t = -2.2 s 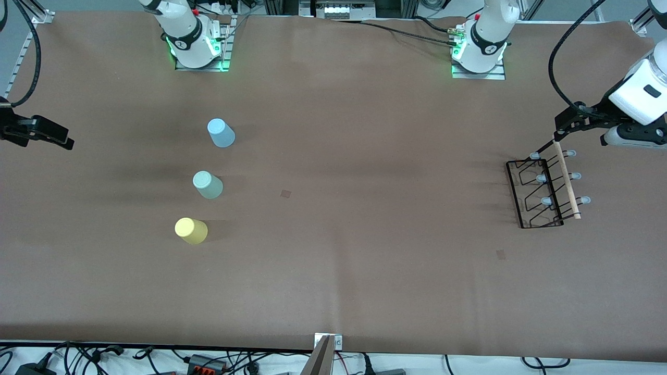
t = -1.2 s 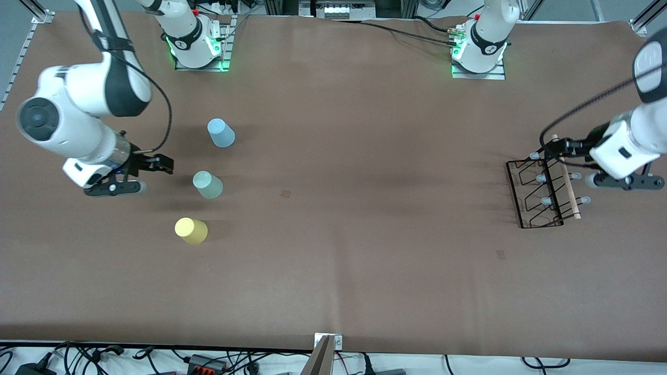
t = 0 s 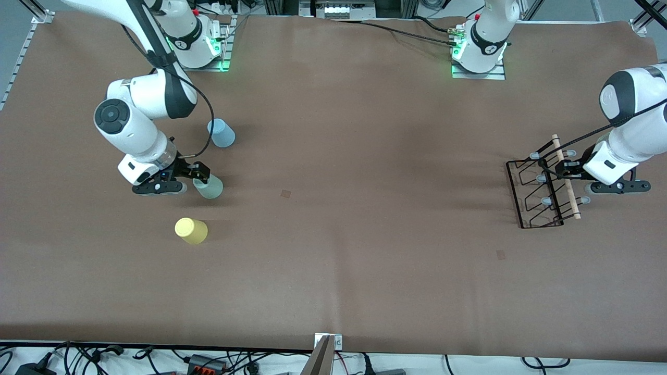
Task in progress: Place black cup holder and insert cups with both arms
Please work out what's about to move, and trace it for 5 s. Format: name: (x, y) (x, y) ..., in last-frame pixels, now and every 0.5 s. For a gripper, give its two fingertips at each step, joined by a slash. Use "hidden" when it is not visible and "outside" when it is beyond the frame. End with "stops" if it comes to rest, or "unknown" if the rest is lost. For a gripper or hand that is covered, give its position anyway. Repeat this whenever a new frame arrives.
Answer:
black wire cup holder with wooden handle: (544, 189) (544, 188) (545, 188) (538, 188) (522, 188) (470, 184) (399, 178) (367, 173) (362, 171) stops
pale green cup: (207, 184) (207, 184) (207, 184) (208, 185) (208, 186) (204, 187) (191, 187) (174, 179) (171, 172) (172, 165) (187, 158)
robot's left gripper: (558, 177)/(582, 176) (558, 175)/(574, 174) (557, 173)/(568, 173) (561, 173)/(566, 173) (565, 168)/(571, 169) (472, 158)/(478, 158) (398, 151)/(404, 151) (365, 149)/(371, 149) (360, 149)/(365, 149) (358, 153)/(363, 153) (354, 161)/(377, 162)
robot's right gripper: (175, 183)/(204, 181) (180, 184)/(208, 183) (188, 186)/(215, 184) (192, 184)/(219, 182) (193, 182)/(218, 181) (196, 183)/(215, 183) (174, 186)/(194, 182) (159, 179)/(181, 174) (147, 162)/(170, 157) (154, 160)/(177, 154) (155, 157)/(178, 152)

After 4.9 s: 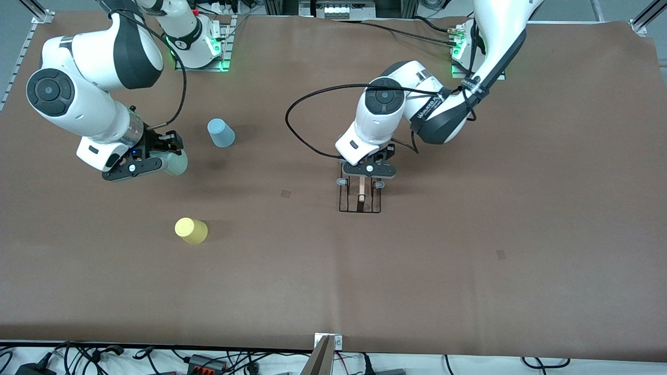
pale green cup: (173, 160) (228, 150) (284, 140) (339, 129) (344, 135) (345, 142) stops
robot's left gripper: (353, 158)/(371, 159) (384, 172)/(418, 170) (458, 178)/(497, 177) (543, 179)/(585, 183) (545, 173)/(586, 178) (559, 173)/(597, 174) (560, 147)/(602, 148) (556, 141)/(598, 143) stops
robot's right gripper: (154, 158)/(177, 152) (196, 145)/(219, 144) (285, 119)/(307, 123) (330, 120)/(351, 125) (336, 127)/(355, 132) (329, 132)/(358, 138) (236, 163)/(269, 167) (148, 207)/(180, 205) (164, 224)/(193, 220) (172, 231)/(200, 228) (179, 232)/(199, 229)

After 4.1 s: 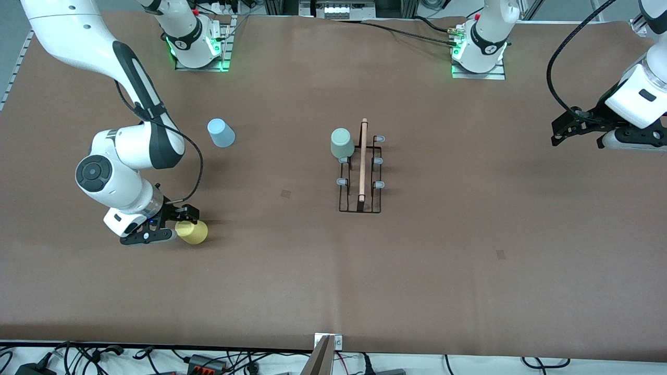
yellow cup: (191, 230) (191, 230) (191, 230) (210, 209) (302, 183) (329, 189) (343, 184) stops
robot's right gripper: (164, 226)/(194, 222) (174, 232)/(202, 228) (179, 232)/(199, 229) (194, 207)/(218, 205) (289, 176)/(312, 179) (320, 185)/(342, 189) (333, 179)/(355, 181) (329, 180)/(354, 183) (286, 188)/(318, 194) (99, 163)/(141, 166) (3, 140)/(48, 147)

